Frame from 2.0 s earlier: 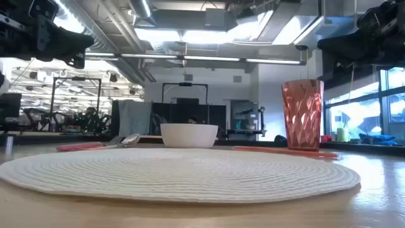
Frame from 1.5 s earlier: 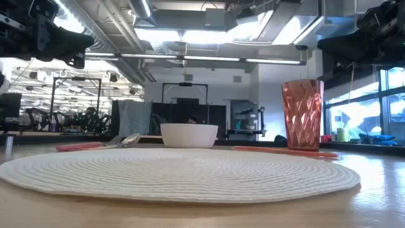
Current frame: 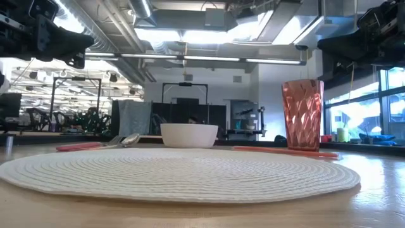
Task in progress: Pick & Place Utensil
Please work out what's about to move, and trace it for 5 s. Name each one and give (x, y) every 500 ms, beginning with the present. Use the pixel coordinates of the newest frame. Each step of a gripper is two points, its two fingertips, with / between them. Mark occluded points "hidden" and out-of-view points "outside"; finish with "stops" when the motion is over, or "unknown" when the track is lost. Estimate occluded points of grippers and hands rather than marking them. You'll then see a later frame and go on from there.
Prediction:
robot's left gripper: (92, 41)/(92, 41) (92, 41)/(91, 41) (92, 41)/(92, 41) (92, 41)/(91, 41) (92, 41)/(91, 41) outside (111, 25)/(111, 25) (158, 44)/(158, 44) (188, 91)/(188, 90) (195, 112)/(194, 113) (183, 124)/(183, 124)
robot's right gripper: (320, 43)/(319, 44) (320, 43)/(319, 44) (320, 43)/(319, 44) (320, 43)/(319, 44) (320, 43)/(319, 44) (320, 43)/(319, 44) (320, 43)/(319, 44) (320, 43)/(319, 44) (320, 42)/(319, 43) (319, 50)/(318, 50) (319, 53)/(318, 54)

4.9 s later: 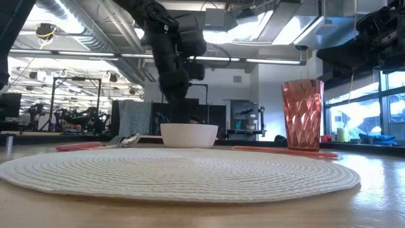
white bowl: (189, 136) (189, 136) (187, 134) (183, 126) (201, 109) (202, 94) (192, 107) (193, 120) (197, 130) (198, 132) (199, 134)
robot's left gripper: (184, 120)/(184, 120) (182, 132)/(182, 134) (182, 135)/(182, 136) (187, 122)/(187, 123) (189, 104)/(189, 104) (177, 85)/(177, 85) (160, 105)/(160, 105) (161, 123)/(161, 123) (164, 131)/(162, 132) (180, 104)/(169, 102) (180, 51)/(176, 50)

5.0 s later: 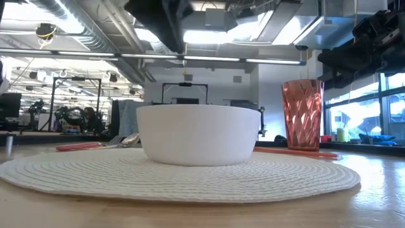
red-handled spoon: (101, 145) (101, 145) (101, 145) (101, 145) (101, 145) (101, 145) (101, 145) (121, 126) (140, 107) (159, 89) (164, 80)
red-handled fork: (90, 144) (90, 144) (90, 144) (90, 144) (90, 144) (90, 144) (90, 144) (87, 144) (84, 143) stops
robot's left gripper: (180, 51)/(176, 50) (136, 87)/(136, 87) (124, 99)/(124, 99) (118, 121)/(119, 120) (118, 133)/(126, 131) (116, 144)/(124, 143) (110, 153)/(118, 153) (115, 154)/(115, 154) (138, 134)/(138, 134) (163, 87)/(163, 88) (185, 82)/(185, 82)
robot's right gripper: (320, 57)/(320, 57) (321, 48)/(320, 49) (321, 46)/(320, 47) stops

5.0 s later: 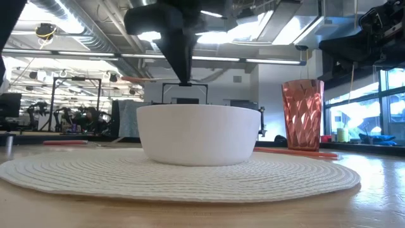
red-handled spoon: (164, 80) (162, 103) (164, 117) (165, 124) stops
robot's left gripper: (185, 82)/(185, 82) (178, 110)/(178, 110) (175, 121)/(172, 121) (176, 109)/(170, 111) (178, 15)/(178, 15) (150, 41)/(150, 41) (150, 56)/(150, 56) (151, 54)/(151, 54) (151, 51)/(152, 51) (151, 56)/(151, 56) (150, 59)/(150, 59)
robot's right gripper: (322, 44)/(321, 45) (322, 44)/(321, 45) (321, 47)/(321, 48) (321, 48)/(320, 49) (323, 47)/(322, 47) (323, 46)/(322, 47) (323, 45)/(322, 46) (320, 31)/(319, 31) (311, 36)/(309, 39) (311, 46)/(298, 52) (309, 74)/(297, 78)

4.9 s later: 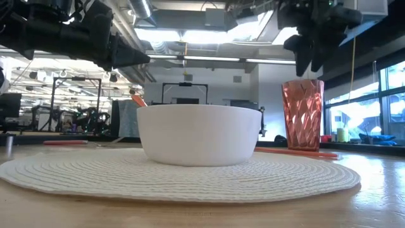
pink faceted tumbler: (303, 115) (303, 115) (302, 115) (288, 104) (270, 93) (265, 98) (263, 106) (259, 106) stops
robot's right gripper: (310, 71)/(298, 75) (304, 80)/(297, 83) (301, 88)/(298, 90) (296, 90)/(296, 90) (275, 59)/(275, 60) (275, 72)/(274, 72) (273, 64)/(267, 67) outside (301, 54)/(301, 58) (304, 106)/(306, 111) (310, 146)/(314, 148)

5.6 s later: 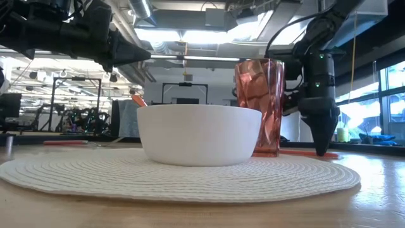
red straw: (285, 151) (287, 151) (284, 145) (273, 113) (266, 79) (264, 40) (264, 10) (261, 4) (265, 15) (270, 29) (276, 43)
robot's left gripper: (151, 56)/(151, 56) (151, 56)/(151, 56) (151, 56)/(151, 56) (151, 59)/(151, 59) (150, 59)/(150, 59) (150, 61)/(150, 61) (150, 64)/(150, 64) stops
robot's right gripper: (321, 163)/(323, 162) (322, 162)/(322, 162) (309, 146)/(309, 146) (304, 119)/(304, 119) (298, 88)/(298, 88) (301, 38)/(301, 38) (295, 20)/(295, 20) outside (295, 5)/(295, 5) (297, 26)/(297, 26) (289, 24)/(287, 22)

